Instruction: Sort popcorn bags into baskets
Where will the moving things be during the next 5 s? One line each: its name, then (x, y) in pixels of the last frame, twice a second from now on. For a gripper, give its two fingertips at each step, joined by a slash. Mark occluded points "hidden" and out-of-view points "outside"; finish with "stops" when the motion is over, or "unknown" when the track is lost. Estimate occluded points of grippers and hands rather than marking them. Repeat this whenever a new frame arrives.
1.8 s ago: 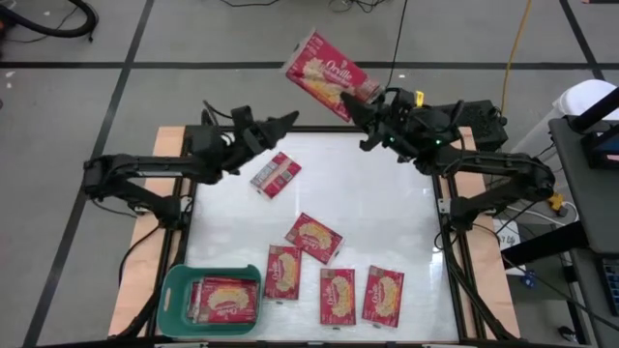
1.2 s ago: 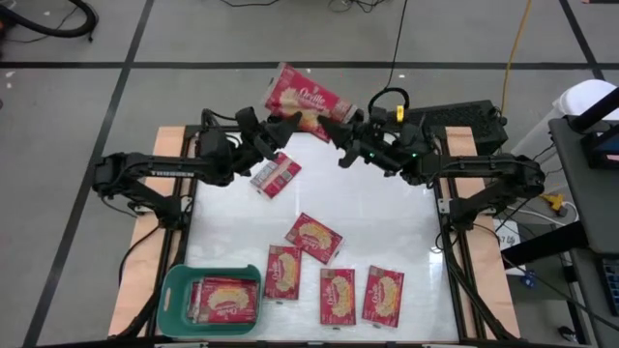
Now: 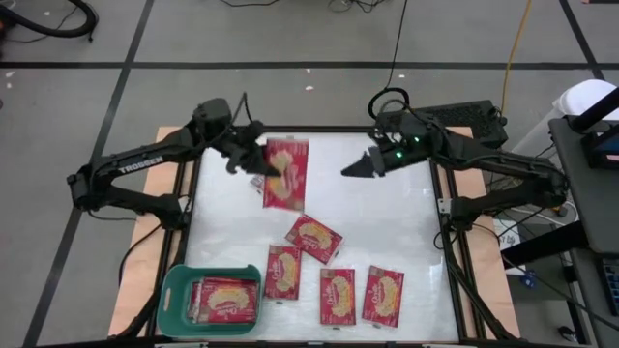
red popcorn bag: (285, 174) (289, 196) (292, 217) (291, 221) (304, 198) (296, 180) (282, 165) (275, 159) (265, 167) (232, 187) (202, 210)
robot's left gripper: (281, 175)/(280, 176) (285, 215)/(284, 215) (290, 219)/(290, 219) (287, 221)/(286, 221) (280, 187)/(278, 186) (254, 155)/(252, 156) (250, 144)/(248, 145) (251, 157)/(249, 158) (249, 168)/(249, 169) (214, 191)/(214, 191) (174, 214)/(174, 214)
robot's right gripper: (341, 172)/(343, 174) (311, 173)/(312, 179) (304, 207)/(305, 209) (305, 208)/(305, 208) (320, 194)/(320, 194) (325, 160)/(325, 160) (300, 165)/(300, 165) (298, 161)/(298, 161) (294, 171)/(294, 171) (290, 183)/(291, 183) (290, 183)/(292, 183)

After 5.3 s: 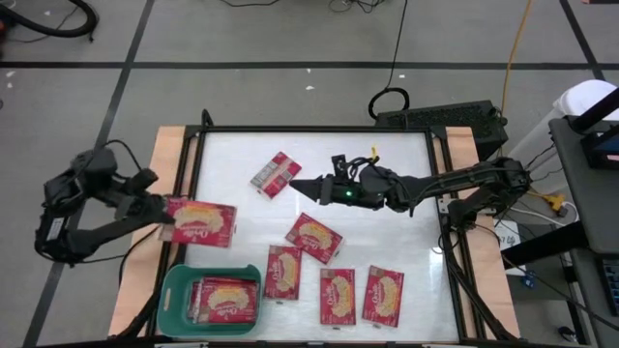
red popcorn bag: (198, 222) (214, 222) (219, 235) (222, 254) (228, 271) (223, 286) (220, 298) (223, 304) stops
robot's left gripper: (176, 221)/(176, 221) (194, 214)/(194, 214) (203, 228)/(203, 228) (206, 247)/(206, 247) (208, 265)/(208, 265) (206, 284)/(206, 284) (204, 296)/(205, 297) (180, 313)/(184, 317) (193, 299)/(194, 301) (214, 251)/(214, 252) (246, 214)/(250, 219)
robot's right gripper: (290, 184)/(292, 184) (290, 175)/(292, 175) (295, 160)/(297, 160) (315, 152)/(316, 151) (330, 152)/(331, 151) (329, 152)/(330, 151) (329, 150)/(330, 150) (327, 154)/(329, 153) (326, 164)/(330, 164) (313, 161)/(317, 163) (315, 132)/(319, 134)

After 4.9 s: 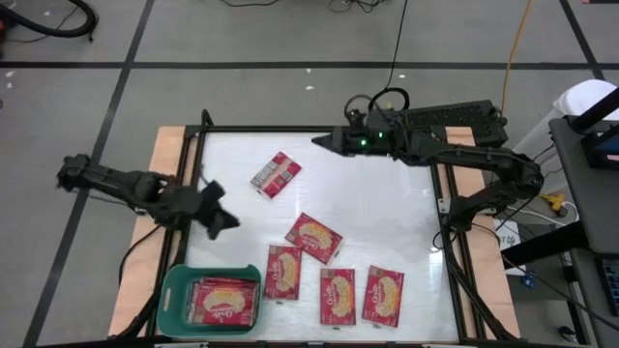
red popcorn bag: (276, 175) (276, 175) (277, 172) (278, 170) (283, 182) (280, 189) (272, 195) (266, 207) (267, 212) (272, 212) (280, 196)
robot's left gripper: (238, 221)/(240, 224) (265, 182)/(269, 197) (267, 181)/(268, 196) (272, 187)/(272, 188) (278, 181)/(278, 181) (275, 175)/(275, 175) (271, 179)/(271, 179) (264, 194)/(264, 194) (265, 195)/(265, 195) (273, 197)/(273, 197) (280, 167)/(278, 169)
robot's right gripper: (312, 139)/(316, 141) (325, 126)/(326, 126) (332, 133)/(331, 133) (333, 134)/(332, 134) (321, 140)/(322, 139) (326, 156)/(330, 154) (314, 188)/(317, 185) (306, 192)/(308, 181) (294, 193)/(292, 175) (285, 207)/(279, 195) (286, 202)/(286, 201)

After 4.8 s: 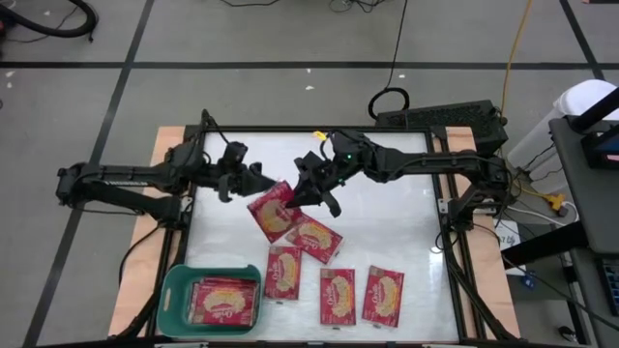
red popcorn bag: (276, 212) (286, 172) (295, 144) (300, 132) (303, 127) (306, 122) (290, 142) (261, 180) (231, 217) (224, 244) (223, 268)
robot's left gripper: (279, 184)/(279, 184) (267, 142)/(265, 146) (253, 136)/(250, 140) (259, 148)/(255, 153) (290, 140)/(287, 148) (301, 136)/(299, 141) (300, 138)/(300, 139) (286, 153)/(286, 154) (226, 211)/(225, 212) (196, 251)/(196, 251) (205, 267)/(205, 268)
robot's right gripper: (285, 207)/(285, 206) (295, 183)/(295, 182) (304, 146)/(304, 146) (320, 131)/(320, 131) (329, 128)/(329, 128) (321, 124)/(321, 124) (318, 128)/(318, 128) (325, 147)/(326, 145) (354, 173)/(352, 173) stops

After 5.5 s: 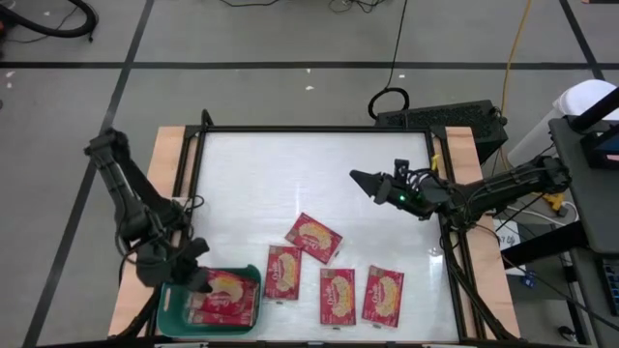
red popcorn bag: (221, 293) (213, 309) (220, 311) stops
robot's left gripper: (210, 290)/(211, 291) (200, 306)/(204, 308) (176, 320)/(183, 324) (206, 275)/(207, 277) (224, 234)/(225, 234) (246, 220)/(248, 221) (261, 216)/(265, 216) (265, 213)/(270, 213) (266, 212)/(271, 212) (267, 203)/(272, 204) (276, 206)/(282, 209)
robot's right gripper: (350, 174)/(351, 173) (348, 180)/(348, 179) (349, 178)/(348, 178) (338, 196)/(342, 196) (305, 220)/(311, 219) (294, 212)/(296, 205) (298, 213)/(298, 203) (300, 223)/(299, 210) (301, 231)/(299, 221) (305, 226)/(305, 226) (308, 218)/(308, 218)

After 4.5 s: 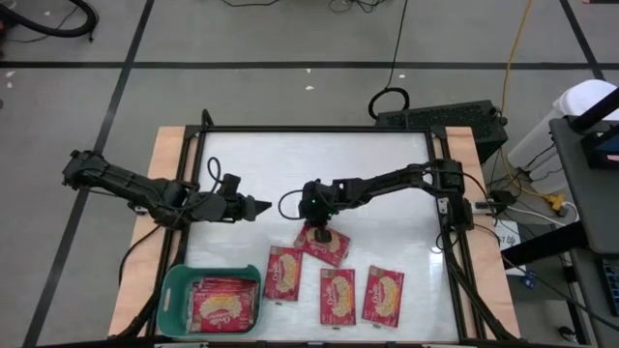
red popcorn bag: (322, 244) (322, 238) (322, 233) (324, 225) (317, 200) (295, 166) (285, 152) (283, 149) (284, 163) (286, 179) (286, 187)
robot's left gripper: (267, 203)/(272, 204) (276, 206)/(282, 209) (301, 221)/(310, 230) (316, 222)/(317, 223) (306, 198)/(306, 198) (274, 164)/(274, 164) (263, 152)/(263, 152) (263, 151)/(263, 151) (260, 156)/(259, 160) (250, 174)/(249, 177) (262, 186)/(261, 190)
robot's right gripper: (305, 226)/(305, 226) (308, 218)/(308, 218) (313, 213)/(313, 213) (315, 209)/(315, 209) (328, 186)/(329, 181) (327, 183)/(329, 177) (301, 171)/(301, 167) (298, 159)/(297, 157) (298, 165)/(298, 164) (300, 181)/(300, 181) (300, 191)/(300, 191)

